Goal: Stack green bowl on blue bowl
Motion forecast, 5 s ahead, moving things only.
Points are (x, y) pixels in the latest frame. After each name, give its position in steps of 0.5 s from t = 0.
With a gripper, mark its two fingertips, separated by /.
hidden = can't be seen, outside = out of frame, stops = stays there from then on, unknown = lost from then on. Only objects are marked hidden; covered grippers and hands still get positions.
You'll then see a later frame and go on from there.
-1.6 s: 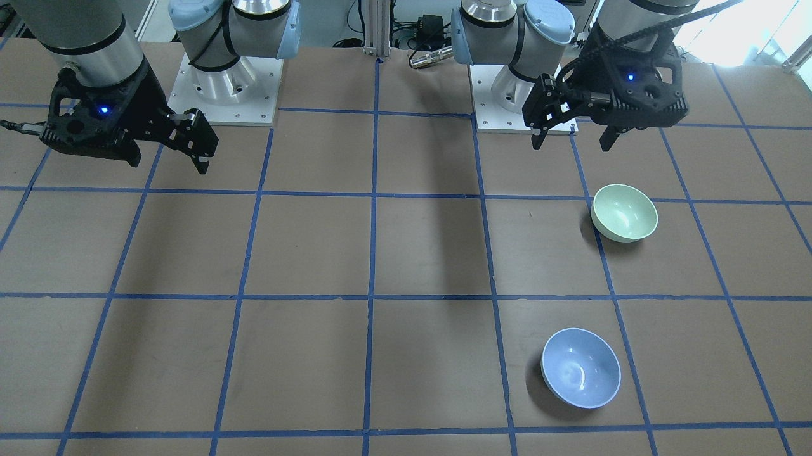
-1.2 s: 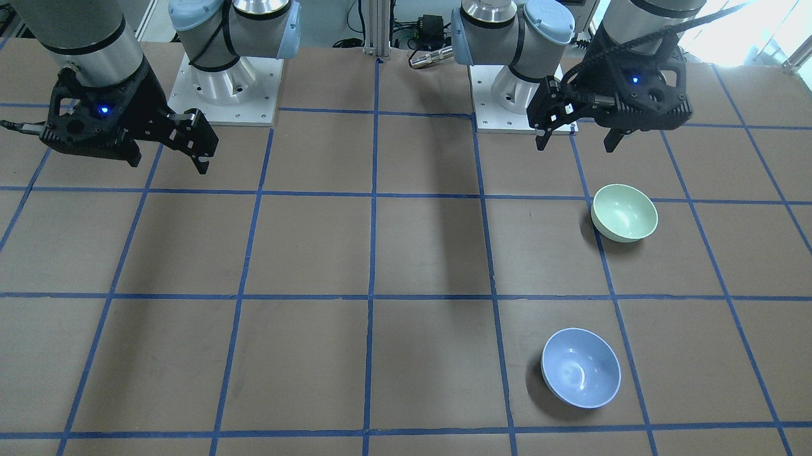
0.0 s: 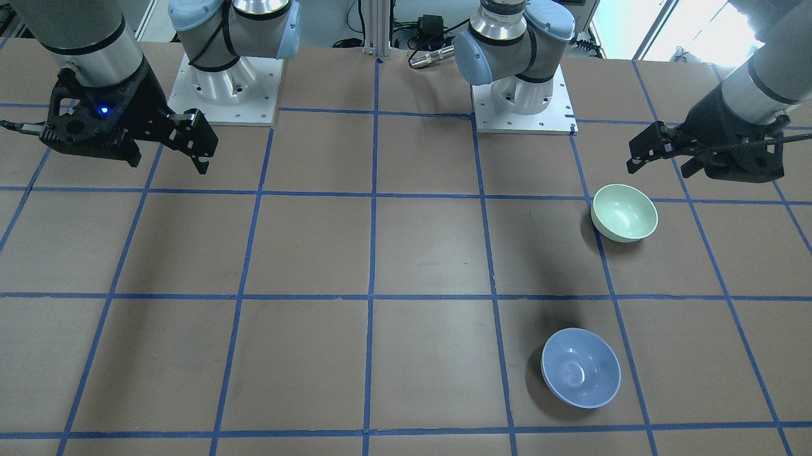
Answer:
robot's left gripper: (679, 174)/(629, 170) (696, 199)/(653, 193) (677, 214)/(638, 209) (665, 217)/(629, 212) (656, 220)/(622, 215) (652, 222)/(620, 217) (646, 223)/(621, 219) (636, 223)/(628, 222) stops

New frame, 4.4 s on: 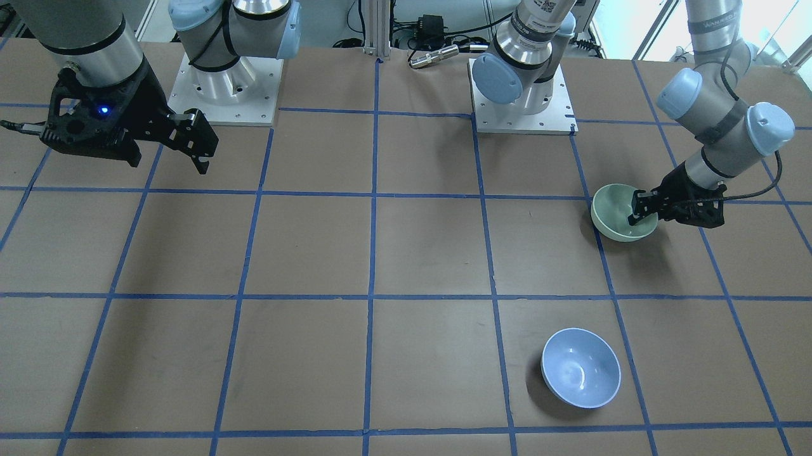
green bowl: (624, 213) (626, 214) (632, 214) (639, 213) (650, 234) (640, 270) (615, 316) (609, 346) (605, 357) (597, 361) (589, 366)
robot's left gripper: (636, 224)/(629, 223) (638, 225)/(631, 224) (644, 226)/(639, 226) (654, 225)/(650, 224) (670, 240)/(666, 239) (658, 278)/(654, 277) (625, 326)/(620, 325) (626, 357)/(622, 357) (622, 364)/(618, 364) (617, 365)/(613, 365) (617, 365)/(610, 365)

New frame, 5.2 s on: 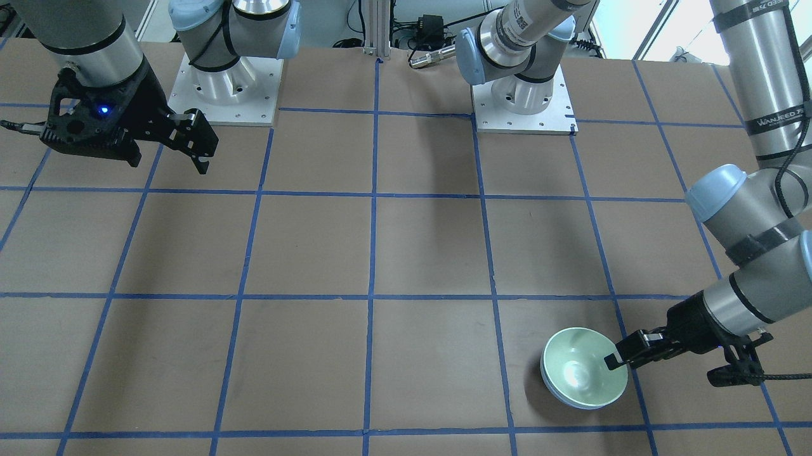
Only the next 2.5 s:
robot's left gripper: (626, 364)/(607, 365) (658, 348)/(620, 349) (653, 287)/(597, 286) (605, 217)/(543, 216) (591, 176)/(528, 173) (591, 166)/(528, 164)

